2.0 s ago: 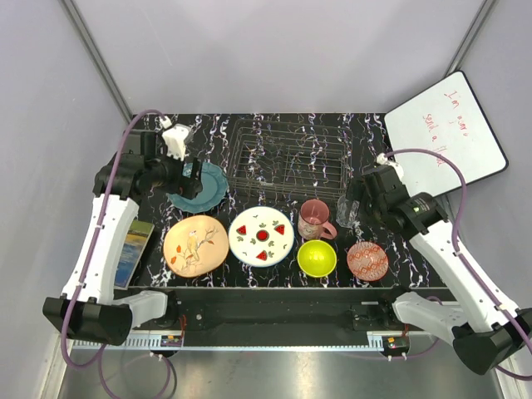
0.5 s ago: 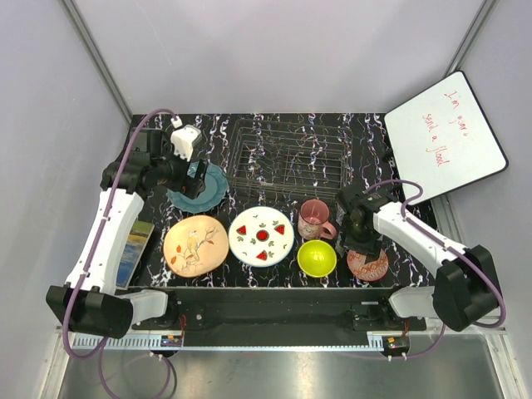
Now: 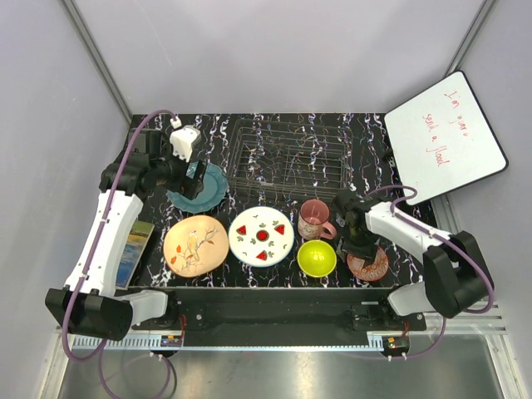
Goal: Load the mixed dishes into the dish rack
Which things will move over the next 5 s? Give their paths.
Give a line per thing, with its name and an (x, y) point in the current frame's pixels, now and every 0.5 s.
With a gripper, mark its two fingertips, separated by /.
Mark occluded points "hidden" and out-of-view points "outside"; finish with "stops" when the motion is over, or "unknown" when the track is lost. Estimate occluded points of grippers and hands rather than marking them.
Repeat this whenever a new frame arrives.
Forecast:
red and blue patterned bowl: (367, 262) (373, 263) (360, 224) (273, 144) (262, 122) (255, 121) (252, 136) (252, 142) stops
robot's left gripper: (177, 173)/(203, 187) (175, 172)/(201, 187) (174, 170)/(201, 183) (161, 165)/(188, 175) (155, 168)/(183, 177) stops
robot's right gripper: (347, 261)/(364, 266) (356, 262)/(356, 262) (340, 215)/(340, 215) (246, 125)/(246, 125) (242, 112)/(242, 112) (251, 116)/(251, 116) (248, 135)/(248, 135) (237, 143)/(247, 150) (246, 131)/(263, 135) (295, 151)/(322, 146) (309, 251)/(334, 239)

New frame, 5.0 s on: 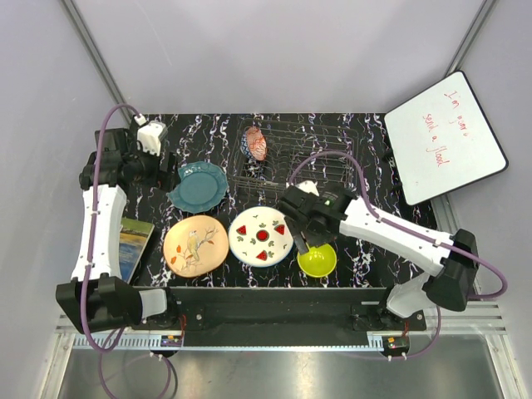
lime green bowl: (317, 259) (317, 259) (317, 259) (317, 259) (314, 240) (279, 172) (241, 151) (240, 158) (247, 165) (249, 168) (250, 170)
robot's left gripper: (153, 170)/(180, 180) (153, 171)/(180, 180) (153, 171)/(180, 180) (150, 163)/(178, 172) (150, 159)/(178, 168) (151, 164)/(178, 172) (149, 166)/(177, 175) stops
robot's right gripper: (308, 248)/(333, 237) (306, 274)/(329, 262) (303, 278)/(321, 266) (306, 277)/(318, 268) (308, 266)/(310, 264) (252, 168)/(254, 167) (230, 149)/(231, 150) (233, 157)/(234, 158) (240, 164)/(240, 164) (240, 172)/(249, 179) (245, 168)/(262, 172)

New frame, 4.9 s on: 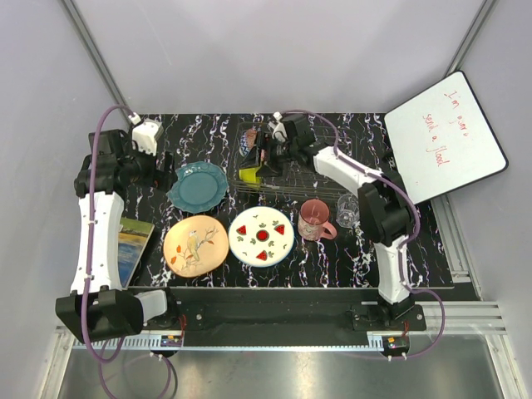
white watermelon plate: (261, 236) (261, 236) (261, 236) (261, 236) (261, 236) (261, 236) (259, 236) (253, 250) (252, 254) (258, 231) (260, 225)
peach bird plate: (195, 246) (195, 246) (195, 246) (195, 246) (195, 246) (195, 246) (194, 246) (186, 250) (182, 253) stops
pink mug: (315, 220) (315, 220) (315, 220) (316, 219) (320, 214) stops
robot's left gripper: (149, 168)/(177, 177) (145, 170)/(173, 178) (169, 200)/(192, 213) (194, 197)/(213, 214) (188, 190)/(209, 205) (192, 190)/(210, 206) (207, 197)/(223, 215) (202, 198)/(218, 218) (201, 196)/(217, 215) (199, 187)/(217, 205) (196, 184)/(214, 201)
robot's right gripper: (241, 168)/(255, 175) (244, 189)/(271, 178) (281, 237)/(306, 228) (275, 245)/(298, 237) (280, 244)/(304, 236) (274, 243)/(297, 235) (279, 249)/(295, 244) (282, 244)/(282, 244) (282, 242)/(282, 242) (284, 209)/(284, 209) (286, 199)/(286, 199)

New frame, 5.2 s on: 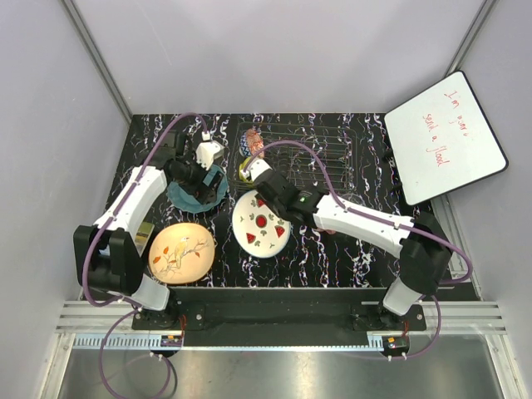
white watermelon plate: (261, 224) (273, 202) (276, 200) (274, 211) (278, 238) (276, 229) (272, 230) (275, 234) stops
robot's left gripper: (198, 184)/(216, 199) (198, 183)/(216, 199) (198, 182)/(216, 198) (197, 185)/(216, 200) (200, 187)/(218, 202) (215, 202)/(225, 225) (228, 214)/(236, 236) (231, 209)/(242, 230) (238, 206)/(250, 226) (242, 216)/(254, 233) (239, 218)/(249, 235)
robot's right gripper: (281, 198)/(281, 198) (282, 177)/(282, 177) (283, 172)/(283, 172) (280, 132)/(280, 132) (282, 165)/(295, 158) (294, 243)/(315, 236) (294, 254)/(313, 248) (290, 250)/(308, 244) (292, 248)/(310, 242) (293, 245)/(312, 239) (290, 243)/(308, 238)

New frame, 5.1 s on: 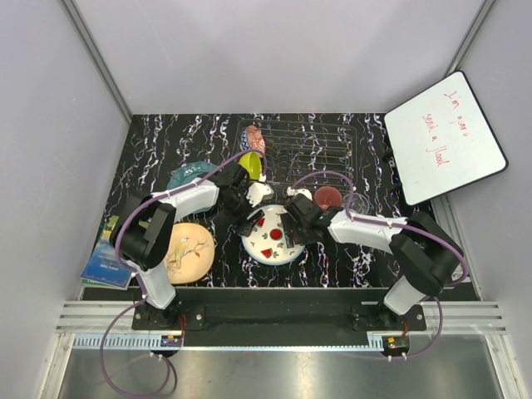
white watermelon plate: (274, 234) (264, 236) (266, 239) (260, 246) (244, 255) (243, 245) (244, 240) (245, 234) (246, 223) (246, 224) (252, 213)
robot's left gripper: (239, 218)/(249, 235) (241, 221)/(252, 235) (242, 227)/(245, 230) (240, 233)/(240, 233) (229, 227)/(229, 227) (234, 213)/(234, 214) (237, 210)/(237, 210) (238, 203)/(239, 204) (244, 194)/(244, 195) (244, 193)/(245, 194) (237, 168)/(244, 182)
robot's right gripper: (290, 242)/(308, 237) (282, 237)/(297, 233) (283, 237)/(297, 233) (280, 239)/(294, 234) (268, 235)/(282, 228) (266, 236)/(277, 225) (265, 235)/(277, 222) (265, 225)/(277, 212) (259, 223)/(268, 215) (265, 221)/(265, 221) (272, 207)/(273, 206)

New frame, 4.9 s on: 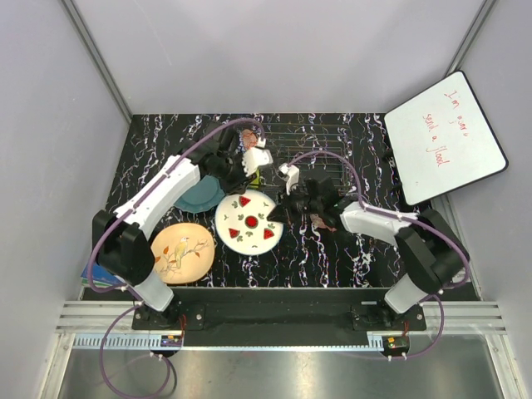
red and blue patterned bowl: (249, 145) (249, 145) (249, 145) (249, 145) (249, 145) (248, 143) (248, 139) (248, 136) stops
lime green bowl: (246, 170) (246, 170) (246, 170) (246, 170) (246, 170) (245, 169) (243, 165) (242, 161) stops
white watermelon plate: (249, 222) (258, 191) (262, 119) (277, 125) (277, 127) (275, 131) stops
robot's left gripper: (242, 185)/(244, 192) (178, 128)/(200, 138) (165, 163)/(185, 166) (166, 172)/(185, 174) (168, 173)/(186, 174) (169, 174)/(185, 175) (168, 174)/(184, 174) (168, 174)/(184, 174) (169, 174)/(184, 174) (168, 174)/(184, 174) (163, 184)/(180, 183)
robot's right gripper: (269, 217)/(269, 216) (278, 184)/(279, 183) (283, 115)/(283, 114) (295, 118)/(295, 117) (290, 121)/(291, 120) (288, 128)/(288, 126) (286, 126)/(287, 125) (289, 127)/(291, 123) (288, 123)/(294, 114) (285, 123)/(297, 108) (245, 136)/(266, 115)

